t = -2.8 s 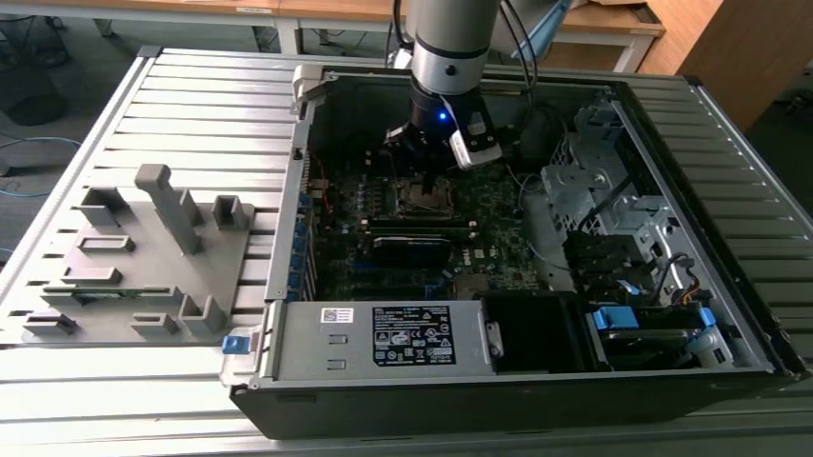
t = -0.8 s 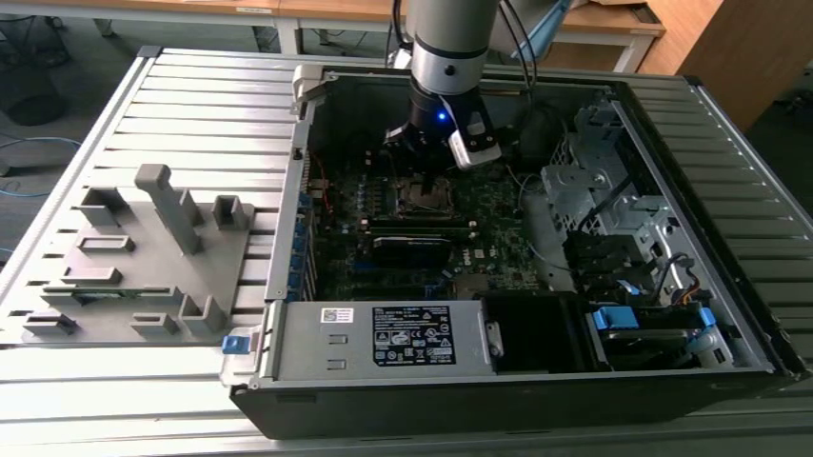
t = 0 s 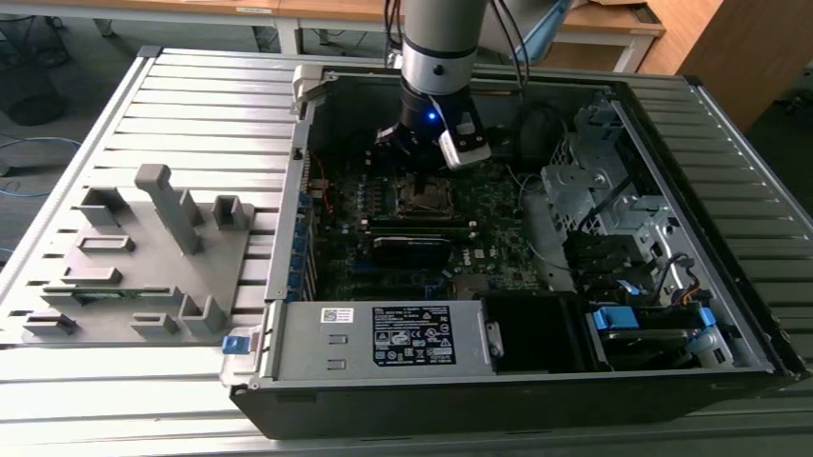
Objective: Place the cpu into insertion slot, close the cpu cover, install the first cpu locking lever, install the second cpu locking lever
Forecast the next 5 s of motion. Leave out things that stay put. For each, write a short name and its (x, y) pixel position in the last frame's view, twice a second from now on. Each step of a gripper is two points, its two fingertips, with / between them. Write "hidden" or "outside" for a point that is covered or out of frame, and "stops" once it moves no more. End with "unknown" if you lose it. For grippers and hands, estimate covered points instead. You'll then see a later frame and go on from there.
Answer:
gripper: (424, 190)/(424, 190) (418, 191)/(417, 191) (417, 192)/(416, 192) (416, 193)/(415, 193) (414, 194)/(414, 194) stops

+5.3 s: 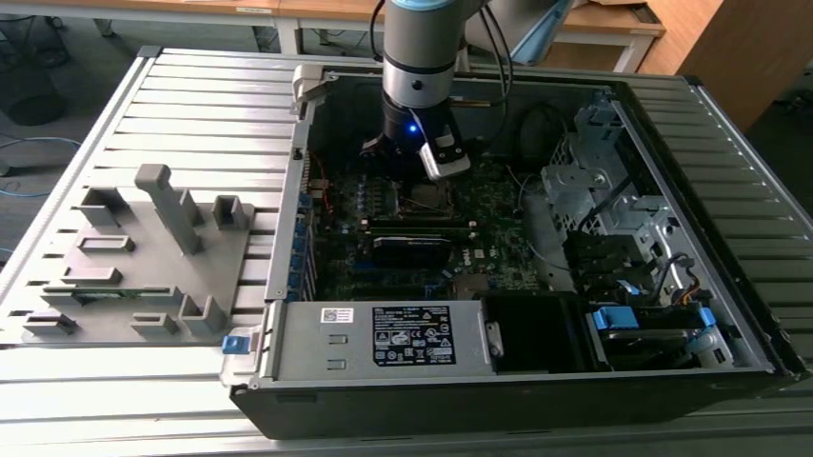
gripper: (410, 199)/(410, 199) (411, 199)/(410, 199) (411, 195)/(410, 195) (411, 192)/(411, 192) (414, 192)/(413, 192) (421, 192)/(421, 192) stops

